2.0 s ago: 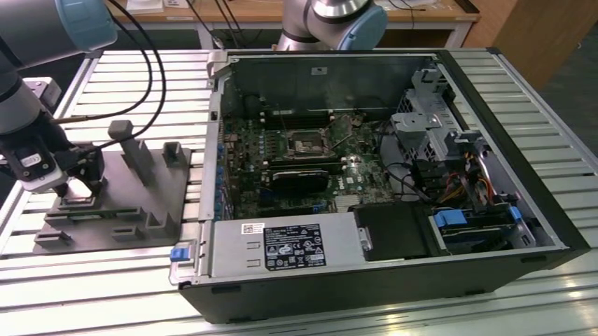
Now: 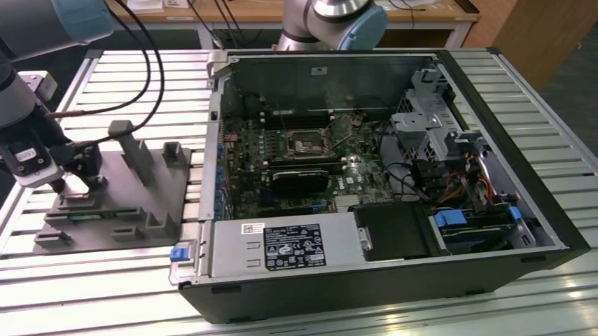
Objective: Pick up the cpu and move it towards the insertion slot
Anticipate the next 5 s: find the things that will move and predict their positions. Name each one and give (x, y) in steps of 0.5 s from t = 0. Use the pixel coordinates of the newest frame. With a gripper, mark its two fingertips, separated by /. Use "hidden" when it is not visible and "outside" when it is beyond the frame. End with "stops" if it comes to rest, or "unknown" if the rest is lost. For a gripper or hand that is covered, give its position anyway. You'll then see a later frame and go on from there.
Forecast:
silver CPU chip: (77, 188) (75, 186) (74, 185) (74, 183) (73, 182) (72, 180) (71, 179) (70, 178) stops
gripper: (94, 187)/(66, 189) (93, 186)/(65, 188) (92, 185)/(64, 186) (91, 184)/(63, 185) (90, 183)/(62, 184) (90, 182)/(61, 183) (89, 181)/(60, 183) (88, 180)/(59, 182) stops

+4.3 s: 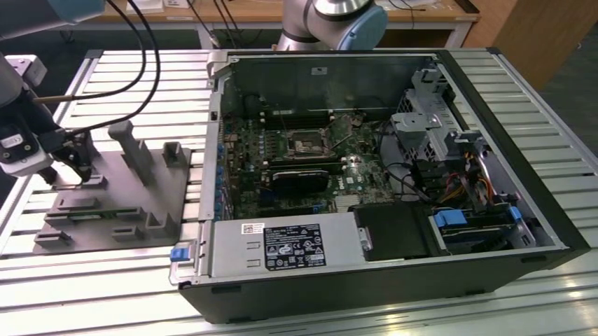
silver CPU chip: (68, 176) (67, 175) (66, 175) (65, 174) (65, 173) (64, 172) (64, 171) (62, 169) (60, 167) (58, 165) (56, 164)
gripper: (87, 178)/(58, 180) (86, 177)/(57, 179) (86, 177)/(56, 179) (85, 176)/(55, 178) (84, 175)/(55, 177) (83, 174)/(54, 176) (83, 173)/(53, 175) (81, 172)/(51, 174) (79, 169)/(49, 171) (78, 168)/(47, 169) (76, 166)/(46, 168)

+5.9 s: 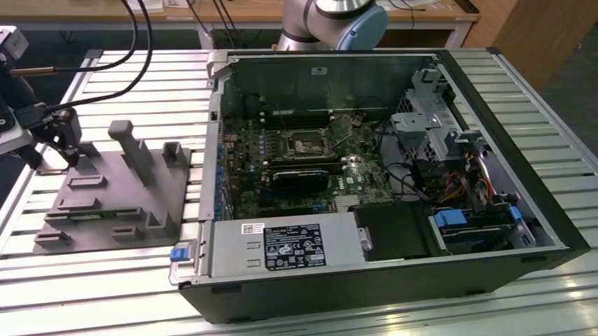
silver CPU chip: (54, 161) (53, 159) (51, 157) (49, 156) (48, 154) (47, 153) (45, 151) (43, 150) (42, 148) stops
gripper: (74, 163)/(43, 165) (73, 162)/(42, 164) (72, 161)/(40, 162) (70, 159)/(39, 161) (69, 157)/(37, 159) (68, 156)/(35, 157) (66, 154)/(34, 156) (65, 152)/(32, 154) (63, 150)/(30, 152) stops

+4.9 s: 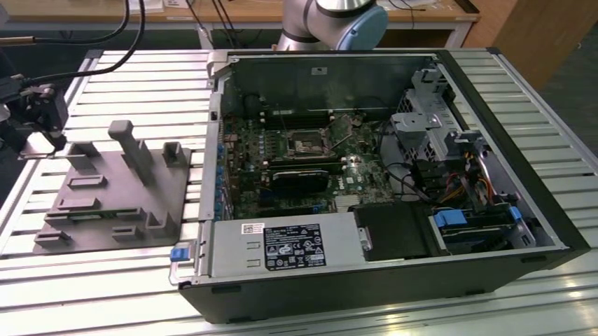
silver CPU chip: (39, 146) (37, 143) (35, 141) (33, 139) (31, 137) (30, 135) (27, 133) (24, 129) (19, 125) (14, 119) (9, 114)
gripper: (61, 147)/(27, 149) (60, 146)/(26, 148) (57, 143)/(23, 145) (56, 142)/(22, 143) (54, 140)/(20, 141) (53, 138)/(18, 139) (51, 136)/(16, 137) (48, 132)/(13, 133) (44, 127)/(7, 128) (40, 122)/(3, 123) (35, 117)/outside

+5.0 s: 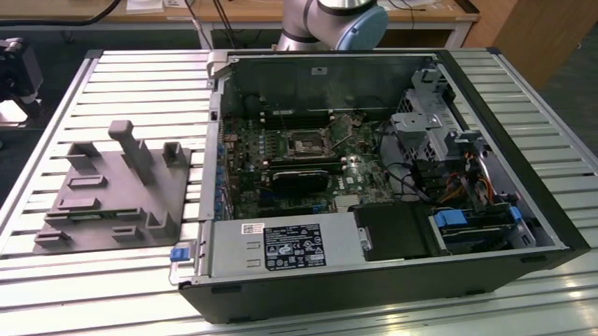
silver CPU chip: (9, 114) (5, 108) (2, 102) (0, 96) (0, 91) (0, 88) (0, 87) (2, 86) (6, 85) (9, 85) (13, 85)
gripper: (35, 117)/outside (31, 112)/outside (26, 106)/outside (20, 98)/outside (14, 91)/outside (14, 89)/outside (22, 89)/outside (28, 89)/outside (32, 88)/outside (35, 88)/outside (40, 88)/outside

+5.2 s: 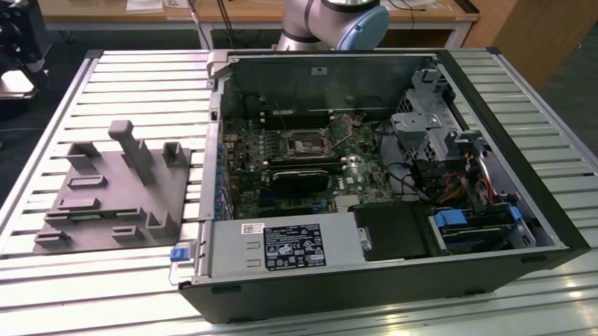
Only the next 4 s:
silver CPU chip: (15, 85) (19, 85) (24, 84) (28, 84) (33, 84) (39, 84) (44, 83) (50, 83) (53, 83)
gripper: (42, 88)/(1, 89) (47, 88)/(7, 89) (51, 88)/(11, 89) (55, 88)/(15, 89) (61, 88)/(21, 89) (67, 88)/(27, 88) (72, 88)/(32, 88) (77, 87)/(37, 88) (81, 87)/(42, 88)

